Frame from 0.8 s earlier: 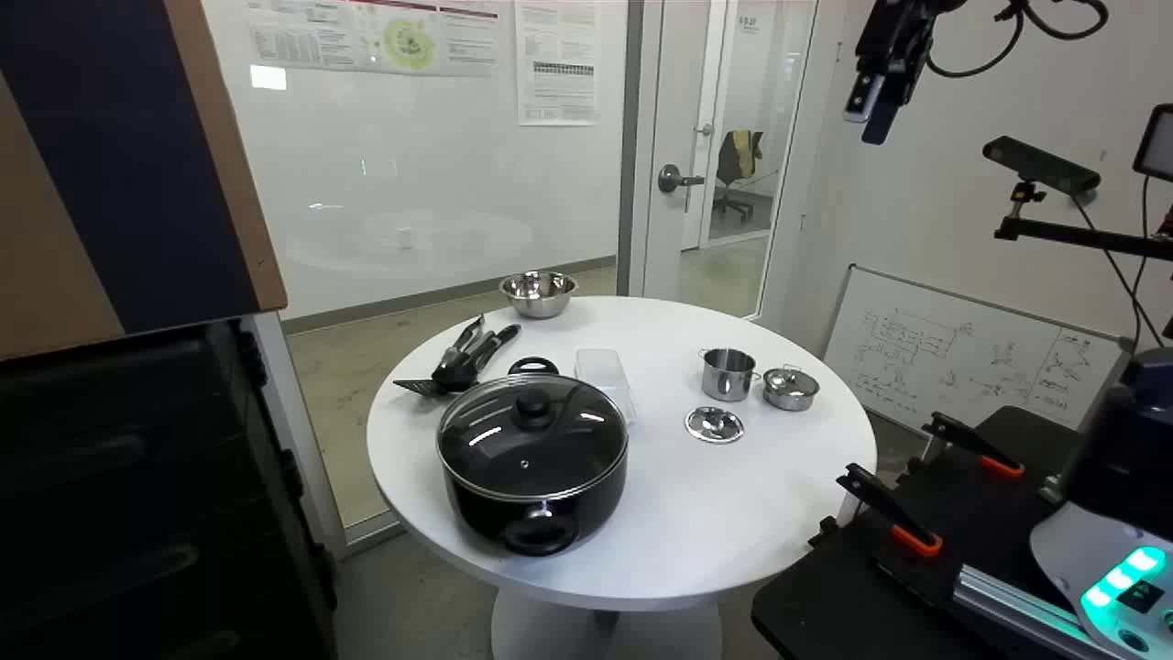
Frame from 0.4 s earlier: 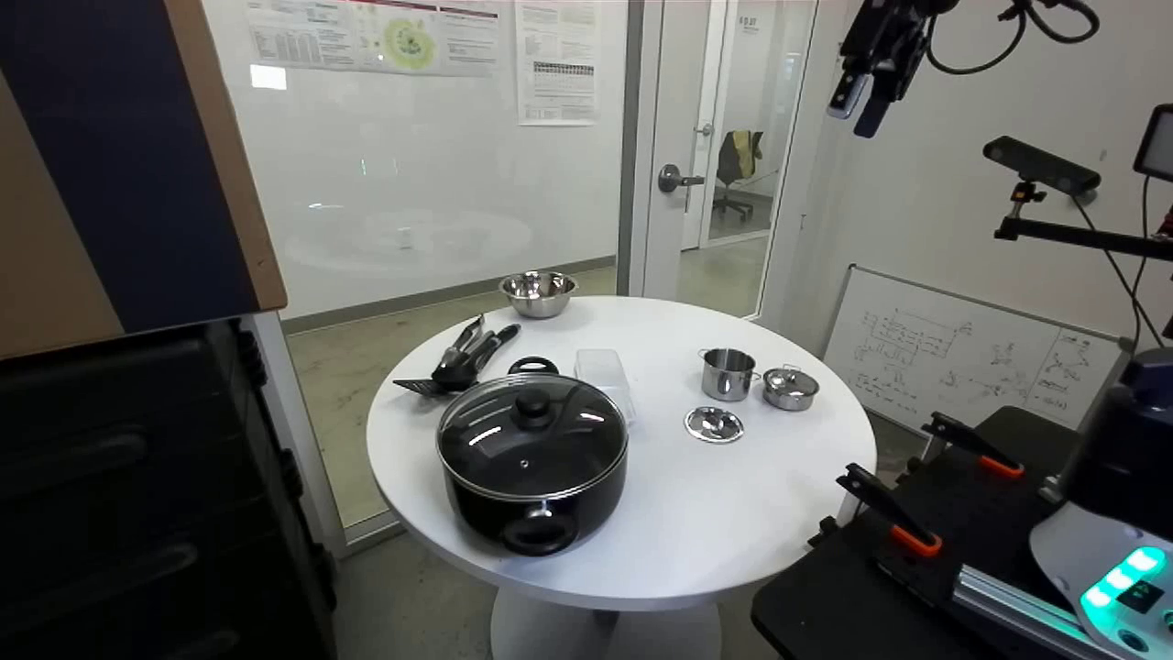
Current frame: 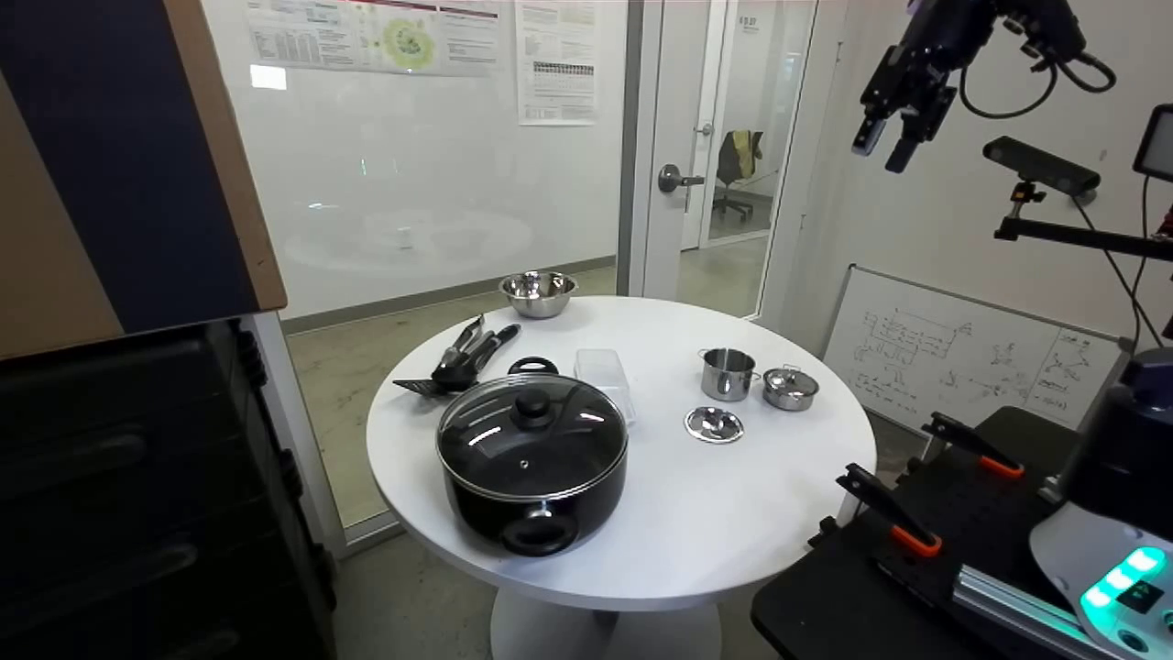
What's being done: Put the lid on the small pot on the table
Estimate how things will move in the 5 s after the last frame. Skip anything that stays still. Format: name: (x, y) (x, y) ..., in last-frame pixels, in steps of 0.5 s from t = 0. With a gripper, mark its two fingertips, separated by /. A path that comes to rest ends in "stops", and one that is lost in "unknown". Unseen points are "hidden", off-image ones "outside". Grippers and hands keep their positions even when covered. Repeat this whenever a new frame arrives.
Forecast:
gripper: (890, 170)/(858, 155) (929, 235)/(887, 223) (894, 261)/(848, 255) (888, 263)/(842, 259) (880, 297)/(833, 293) (852, 321)/(806, 319) (842, 345)/(796, 345) (833, 357)/(787, 357) (824, 361)/(779, 361) (825, 362)/(779, 362) (821, 380)/(778, 381)

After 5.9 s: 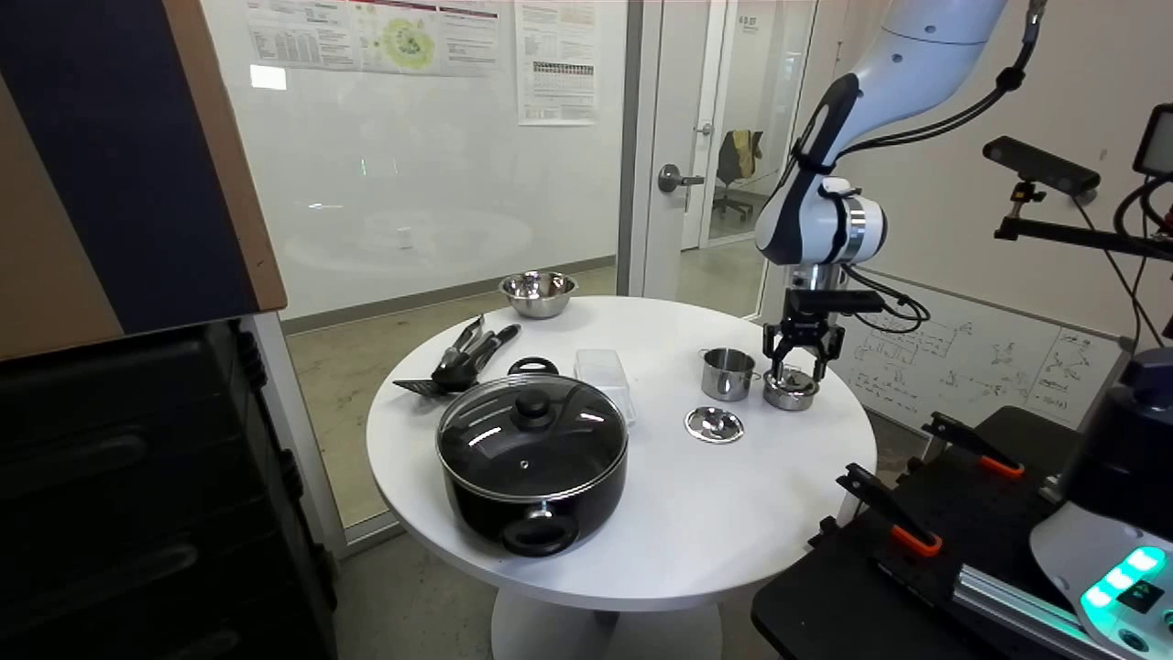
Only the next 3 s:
small steel lid: (792, 381) (788, 380) (786, 376) (787, 371) (823, 407) (806, 429) (799, 436)
gripper: (817, 380)/(779, 381) (797, 379)/(786, 379) (793, 379)/(784, 379) (797, 367)/(788, 367) (831, 401)/(823, 403) (814, 425)/(806, 428) (810, 426)/(784, 435)

